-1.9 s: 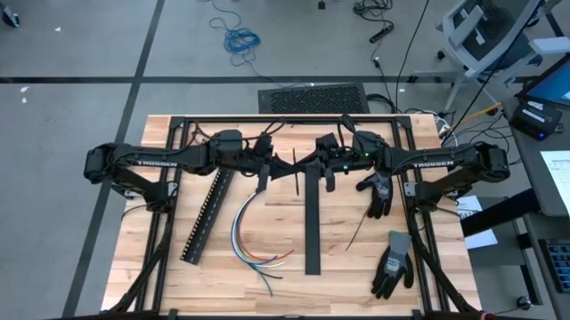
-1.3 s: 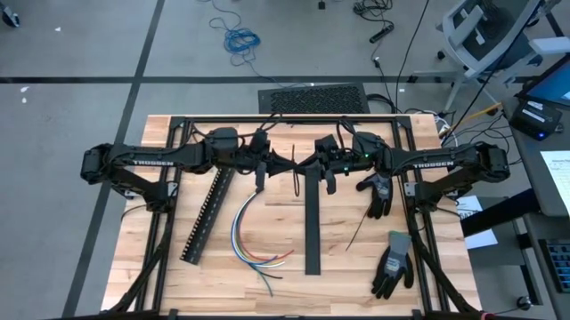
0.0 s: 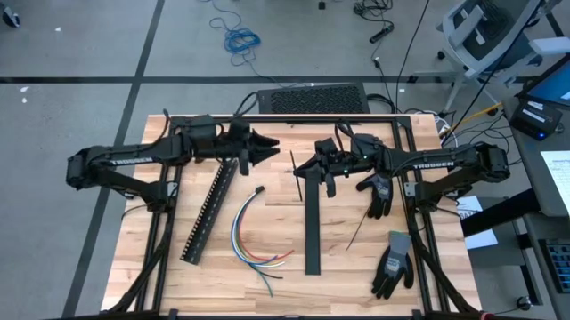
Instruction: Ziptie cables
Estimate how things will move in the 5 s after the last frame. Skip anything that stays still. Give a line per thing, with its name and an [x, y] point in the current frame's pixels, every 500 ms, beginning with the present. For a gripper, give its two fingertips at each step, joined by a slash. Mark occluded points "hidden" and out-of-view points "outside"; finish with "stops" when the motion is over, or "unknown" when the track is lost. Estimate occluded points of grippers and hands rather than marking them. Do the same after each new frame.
black zip tie: [297, 179] [297, 178] [296, 175] [296, 169] [296, 166] [295, 164] [295, 161] stops
robot's left gripper: [279, 142]/[280, 149] [291, 145]/[291, 148] [292, 147]/[292, 149] [297, 147]/[297, 149] [296, 147]/[296, 148] [295, 141]/[295, 141] [292, 132]/[292, 132] [285, 122]/[285, 122] stops
robot's right gripper: [294, 172]/[294, 172] [293, 170]/[293, 170] [293, 166]/[293, 166] [293, 161]/[293, 161] [294, 157]/[294, 157] [294, 159]/[294, 159] [295, 165]/[295, 165] [296, 167]/[296, 167] [297, 168]/[297, 168] stops

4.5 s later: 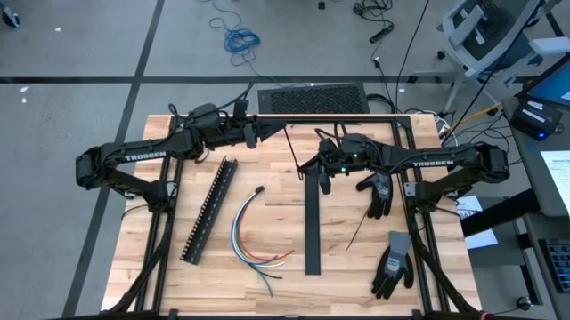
robot's left gripper: [285, 123]/[285, 123] [285, 122]/[285, 122] [285, 122]/[285, 122] [284, 118]/[284, 118] [254, 112]/[246, 118] [255, 141]/[254, 148] [245, 165]/[248, 172] [248, 196]/[254, 202] [246, 201]/[253, 206] [250, 199]/[256, 207] [237, 194]/[248, 203]
robot's right gripper: [299, 170]/[299, 170] [299, 171]/[299, 171] [300, 172]/[300, 172] [300, 172]/[300, 172] [313, 169]/[313, 169] [303, 178]/[303, 178] [293, 158]/[296, 155] [298, 138]/[304, 131] [311, 135]/[317, 127] stops

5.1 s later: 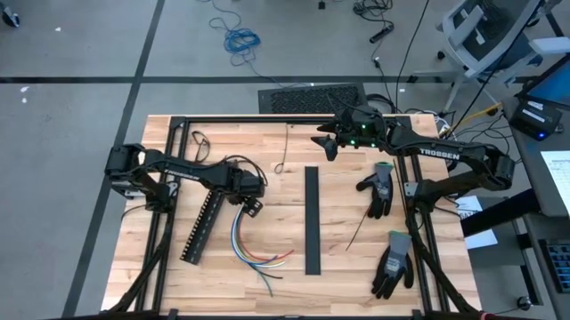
bundle of coloured wires: [246, 242] [246, 242] [248, 244] [245, 230] [243, 219] stops
robot's left gripper: [239, 197]/[250, 205] [240, 207]/[251, 214] [243, 216]/[244, 216] [247, 207]/[247, 208] [248, 181]/[248, 181] [251, 189]/[251, 189] stops
robot's right gripper: [312, 137]/[317, 129] [312, 138]/[317, 129] [312, 138]/[317, 129] [319, 140]/[324, 130] [317, 152]/[323, 144] [287, 148]/[295, 145] [285, 148]/[290, 145] [287, 156]/[294, 153] [282, 156]/[290, 155] [278, 159]/[285, 159] [286, 160]/[287, 160]

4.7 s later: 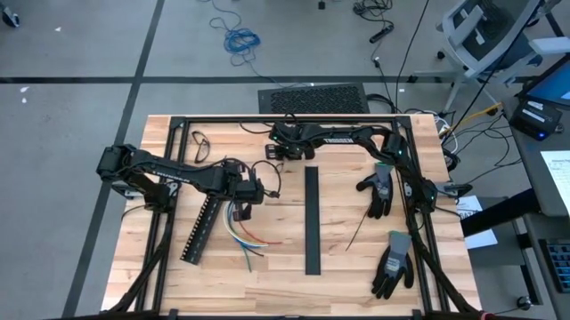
black zip tie: [284, 154] [292, 152] [299, 150] [304, 149] [297, 149] [291, 147] [292, 145] [289, 144] [288, 145] [288, 147] [290, 166]
bundle of coloured wires: [240, 220] [244, 218] [249, 215] [253, 211] [255, 203] [255, 200] [257, 196] [264, 193] stops
robot's left gripper: [248, 191]/[248, 192] [248, 190]/[248, 191] [249, 189]/[249, 190] [259, 177]/[259, 177] [261, 172]/[261, 172] [260, 170]/[261, 171] [263, 165]/[263, 165] [269, 163]/[270, 164] stops
robot's right gripper: [279, 160]/[286, 159] [287, 161]/[287, 161] [290, 157]/[290, 157] [308, 151]/[308, 151] [296, 152]/[296, 152] [295, 151]/[295, 151] [292, 148]/[292, 148] [290, 144]/[290, 144] [289, 144]/[289, 144] [285, 147]/[288, 146] [284, 148]/[288, 147]

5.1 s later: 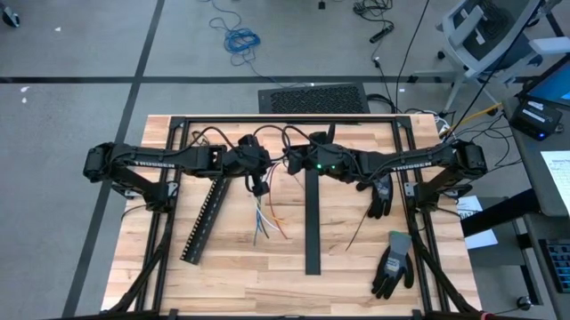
black zip tie: [290, 171] [286, 167] [286, 166] [290, 167] [294, 166] [296, 165] [290, 164] [294, 160] [312, 168] [316, 187] [312, 192]
bundle of coloured wires: [266, 191] [266, 191] [264, 190] [263, 189] [263, 189] [263, 189] [263, 189] [268, 184] [278, 188] [277, 203] [275, 204]
robot's left gripper: [272, 162]/[273, 162] [271, 162]/[271, 163] [269, 160]/[269, 161] [268, 161]/[268, 161] [268, 161]/[268, 161] [268, 161]/[268, 161] [267, 161]/[267, 162] [274, 152]/[275, 152] [301, 180]/[302, 180] [299, 209]/[300, 210] [298, 215]/[301, 220]
robot's right gripper: [284, 149]/[288, 147] [302, 140]/[306, 137] [293, 167]/[296, 163] [296, 162]/[300, 159] [300, 162]/[305, 158] [297, 165]/[300, 162] [304, 156]/[308, 153] [309, 162]/[313, 158] [336, 152]/[340, 149] [342, 161]/[347, 158] [350, 168]/[355, 165]

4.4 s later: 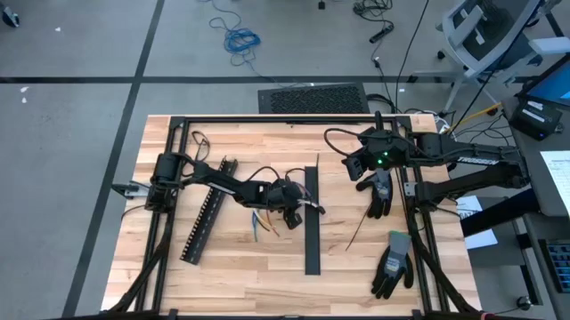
black zip tie: [316, 186] [313, 191] [310, 197] [308, 200] [306, 200] [304, 201] stops
bundle of coloured wires: [278, 203] [275, 204] [272, 205] [270, 205] [269, 205] stops
flat black duct cover: [313, 220] [312, 220] [311, 220] [310, 220] [307, 220] [304, 220] stops
robot's left gripper: [299, 206]/[300, 206] [299, 215]/[301, 218] [296, 215]/[299, 220] [292, 216]/[292, 216] [277, 208]/[277, 208] [264, 198]/[264, 198] [261, 197]/[261, 197] [255, 202]/[255, 202] stops
robot's right gripper: [342, 161]/[347, 158] [346, 165]/[350, 162] [336, 183]/[341, 179] [328, 188]/[333, 184] [331, 175]/[336, 172] [329, 180]/[334, 177] [308, 202]/[313, 200] [300, 213]/[305, 213] [301, 216]/[307, 217] [305, 209]/[309, 210] [307, 203]/[310, 205]

